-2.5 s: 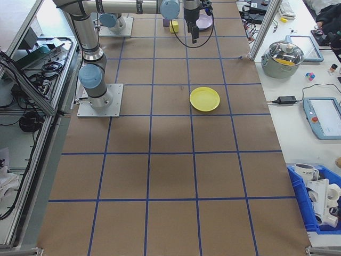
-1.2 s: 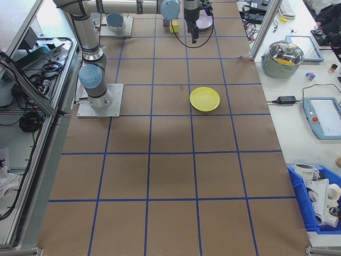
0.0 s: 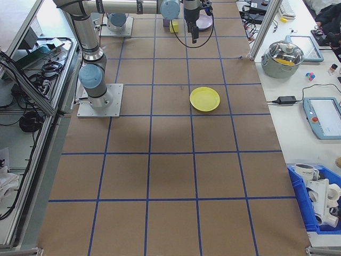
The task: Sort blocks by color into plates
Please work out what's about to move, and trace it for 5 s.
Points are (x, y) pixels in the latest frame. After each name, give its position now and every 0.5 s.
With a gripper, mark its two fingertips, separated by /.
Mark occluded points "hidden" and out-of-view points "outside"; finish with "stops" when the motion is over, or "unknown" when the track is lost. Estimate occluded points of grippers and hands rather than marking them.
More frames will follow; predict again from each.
purple block: (167, 21) (167, 20) (167, 18) hidden hidden hidden (197, 19) stops
robot's left gripper: (170, 13)/(169, 18) (165, 20)/(165, 21) (165, 21)/(165, 21) (168, 6)/(168, 6) (184, 4)/(184, 4) (193, 9)/(193, 11) (196, 9)/(195, 15) (197, 8)/(196, 13) (193, 5)/(194, 10) (182, 12)/(184, 18) (178, 17)/(180, 23)

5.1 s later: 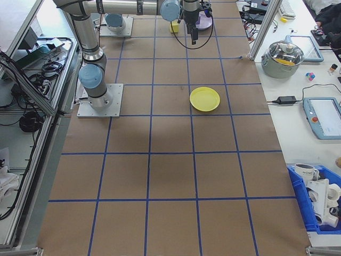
yellow block: (174, 27) (174, 27) (175, 27) (175, 28) (173, 38) (171, 48) (172, 57) (172, 63) stops
robot's left gripper: (177, 18)/(179, 24) (176, 26)/(176, 29) (176, 27)/(176, 27) (177, 29)/(177, 29) (176, 39)/(176, 40) (172, 50)/(172, 50) (171, 52)/(173, 59) (172, 53)/(175, 59) (181, 40)/(182, 46) (189, 10)/(188, 17) outside
robot's right gripper: (190, 34)/(194, 44) (190, 34)/(194, 44) (190, 33)/(194, 44) (190, 33)/(194, 44) (190, 34)/(194, 44) (190, 34)/(194, 44) (190, 34)/(194, 44) (189, 34)/(194, 44) (189, 34)/(193, 44) (187, 33)/(191, 44) (182, 35)/(187, 44)

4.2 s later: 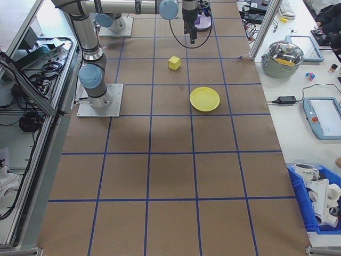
yellow block: (174, 63) (174, 63) (174, 63) (174, 63) (174, 63) (174, 63) (174, 63) (174, 63) (182, 60) (196, 56) (203, 75)
robot's left gripper: (187, 28)/(186, 34) outside/(189, 3) outside outside outside outside outside outside stops
robot's right gripper: (188, 33)/(192, 43) (186, 34)/(190, 44) (178, 36)/(185, 45) (172, 46)/(180, 54) (171, 51)/(179, 59) (171, 54)/(179, 62) (172, 60)/(176, 64) (175, 63)/(175, 63) (181, 57)/(181, 57) (197, 55)/(197, 55) (206, 74)/(206, 74)

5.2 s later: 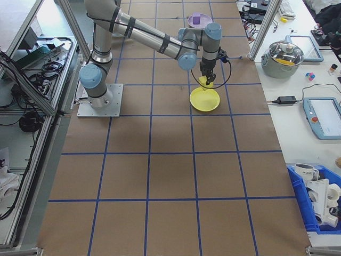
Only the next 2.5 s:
yellow block: (206, 83) (206, 87) (206, 91) (206, 94) stops
robot's right gripper: (206, 81)/(206, 81) (203, 85)/(208, 92) (204, 84)/(210, 95) (208, 77)/(213, 88) (203, 55)/(204, 66) (193, 35)/(195, 45)

